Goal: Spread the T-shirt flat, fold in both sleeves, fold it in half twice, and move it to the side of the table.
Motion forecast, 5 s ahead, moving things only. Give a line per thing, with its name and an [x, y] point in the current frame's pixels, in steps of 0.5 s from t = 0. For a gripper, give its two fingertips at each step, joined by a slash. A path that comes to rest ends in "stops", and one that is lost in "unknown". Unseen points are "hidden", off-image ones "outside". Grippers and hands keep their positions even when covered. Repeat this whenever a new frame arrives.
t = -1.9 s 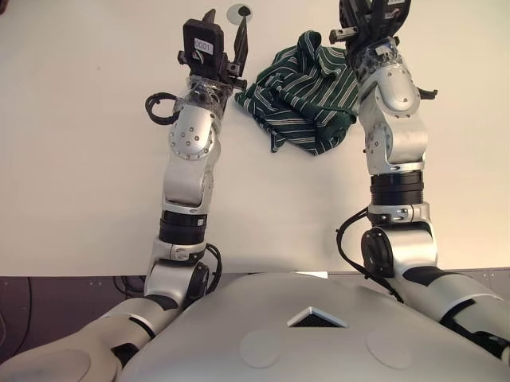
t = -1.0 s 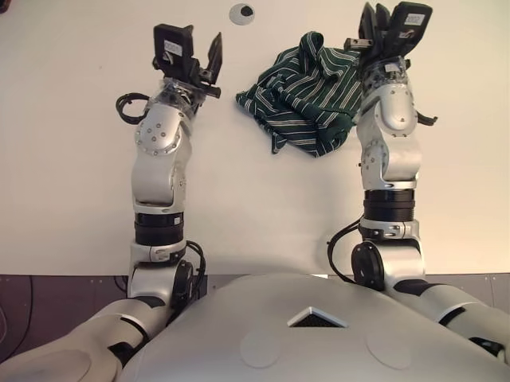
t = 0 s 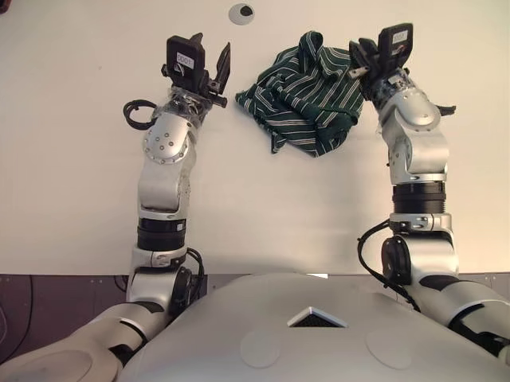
green striped T-shirt: [305, 95] [305, 95] [304, 96] [300, 101] [297, 103] [297, 103] [297, 103] [296, 104] [295, 96] [295, 83] [295, 81]
left gripper: [201, 33]/[229, 42] [221, 52]/[247, 63] [260, 79]/[281, 96] [246, 75]/[269, 90] [243, 87]/[263, 107] [253, 117]/[266, 143] [260, 123]/[270, 147] [261, 124]/[272, 148] [269, 121]/[280, 145] [280, 118]/[292, 141] [279, 127]/[289, 151]
right gripper: [351, 41]/[361, 38] [320, 85]/[325, 77] [325, 92]/[331, 83] [305, 76]/[312, 66] [310, 90]/[315, 79] [341, 131]/[343, 119] [337, 136]/[340, 126] [331, 135]/[332, 128] [339, 77]/[340, 74] [349, 1]/[350, 0] [348, 0]/[349, 0]

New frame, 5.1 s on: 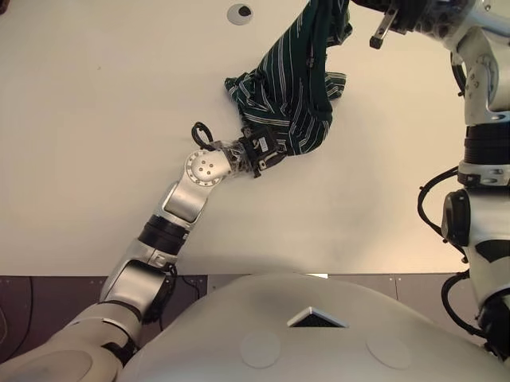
green striped T-shirt: [295, 82] [282, 92] [277, 97] [277, 97] [284, 89] [299, 73] [302, 62] [308, 138] [289, 174] [281, 130] [275, 24]
left gripper: [277, 130]/[287, 154] [245, 126]/[255, 151] [256, 136]/[263, 159] [267, 142]/[269, 155] [251, 117]/[251, 123] [216, 53]/[216, 59] [208, 7]/[209, 13] [232, 148]/[232, 155] [220, 240]/[220, 245] [182, 107]/[182, 113] outside
right gripper: [347, 0]/[349, 0] [334, 43]/[335, 35] [330, 62]/[332, 55] [329, 62]/[331, 56] [350, 52]/[351, 45] [392, 27]/[393, 21] [420, 5]/[422, 2] [418, 121]/[417, 114] [380, 211]/[380, 204] [374, 83]/[374, 76] outside

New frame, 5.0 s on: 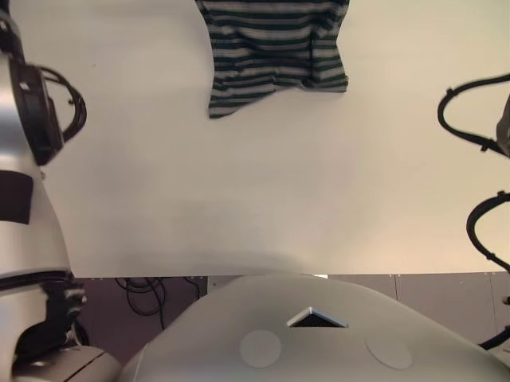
green striped T-shirt: [275, 24] hidden [289, 58] [280, 147] [282, 175] [280, 168] [274, 147] [263, 129] stops
left gripper: outside outside [189, 72]/[189, 78] [218, 223]/[218, 234] [204, 222]/[203, 241] [195, 163]/[193, 178] [210, 106]/[211, 113] [164, 19]/[179, 22] [137, 107]/[145, 109] [138, 140]/[143, 142] [143, 148]/[148, 150]
right gripper: outside outside [396, 39]/[397, 36] [380, 188]/[378, 179] [372, 211]/[368, 196] [366, 146]/[364, 132] [330, 109]/[334, 100] [356, 20]/[367, 19] [366, 62]/[379, 60] [364, 79]/[377, 76] [362, 79]/[375, 77]

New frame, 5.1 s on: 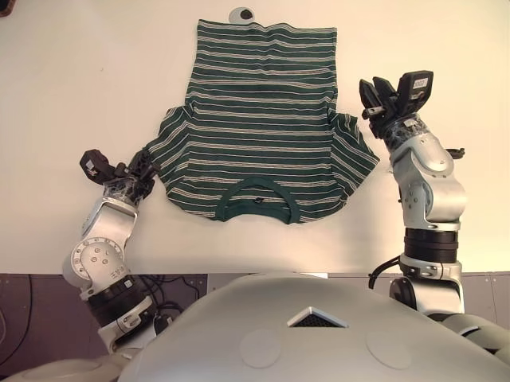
green striped T-shirt: [261, 126] [257, 123] [263, 123] [264, 123] [264, 123] [264, 123] [264, 123] [263, 123] [262, 123] [279, 115] [273, 115]
left gripper: [144, 150]/[149, 152] [142, 111]/[146, 115] [200, 130]/[205, 132] [215, 146]/[223, 148] [186, 134]/[196, 134] [156, 122]/[169, 120] [139, 116]/[153, 113] [140, 115]/[153, 111] [140, 111]/[154, 107] [142, 113]/[155, 109] [211, 162]/[220, 164]
right gripper: [361, 80]/[375, 77] [363, 75]/[376, 73] [362, 76]/[376, 74] [359, 76]/[374, 73] [360, 107]/[369, 104] [360, 139]/[363, 134] [355, 159]/[360, 153] [353, 162]/[360, 156] [357, 166]/[359, 161] [383, 95]/[386, 90] [343, 103]/[346, 98]

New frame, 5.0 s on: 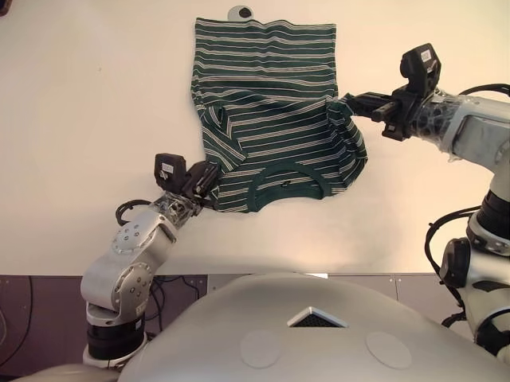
green striped T-shirt: [273, 115] [267, 121] [263, 125] [262, 125] [262, 125] [262, 125] [264, 126] [270, 125] [274, 118] [273, 102] [272, 91]
left gripper: [211, 162]/[220, 164] [200, 169]/[208, 175] [191, 164]/[201, 172] [180, 160]/[194, 166] [178, 181]/[191, 184] [192, 190]/[198, 193] [198, 186]/[202, 189] [207, 170]/[210, 175] [211, 140]/[214, 146] [210, 88]/[213, 94] [209, 57]/[213, 63]
right gripper: [343, 103]/[346, 98] [336, 126]/[339, 121] [320, 146]/[323, 141] [321, 153]/[324, 149] [341, 169]/[344, 165] [327, 196]/[330, 192] [331, 184]/[333, 179] [348, 151]/[350, 145] [355, 115]/[358, 110] [346, 77]/[349, 71] [336, 52]/[340, 46]

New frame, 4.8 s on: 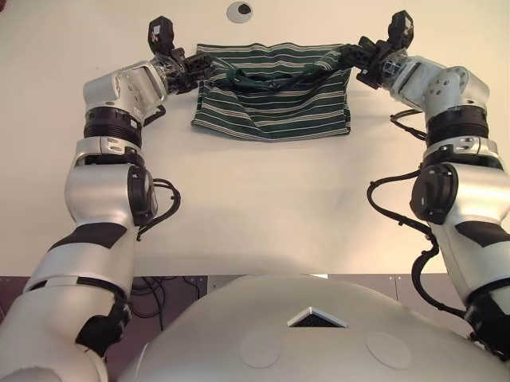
green striped T-shirt: [273, 92] [272, 90] [272, 89] [271, 88] [263, 97] [267, 150] [264, 162] [268, 158] [264, 142] [250, 122] [247, 118]
left gripper: [210, 57]/[213, 63] [207, 57]/[213, 64] [204, 57]/[213, 65] [210, 77]/[219, 85] [202, 122]/[209, 126] [195, 171]/[203, 179] [203, 153]/[212, 166] [205, 150]/[213, 164] [185, 117]/[196, 127] [157, 49]/[171, 54] [237, 138]/[247, 149]
right gripper: [341, 54]/[344, 49] [329, 49]/[334, 42] [317, 43]/[324, 36] [306, 45]/[315, 37] [301, 89]/[308, 82] [324, 150]/[332, 139] [316, 130]/[324, 120] [313, 114]/[321, 105] [317, 87]/[326, 79] [319, 42]/[331, 34] [323, 51]/[334, 45]

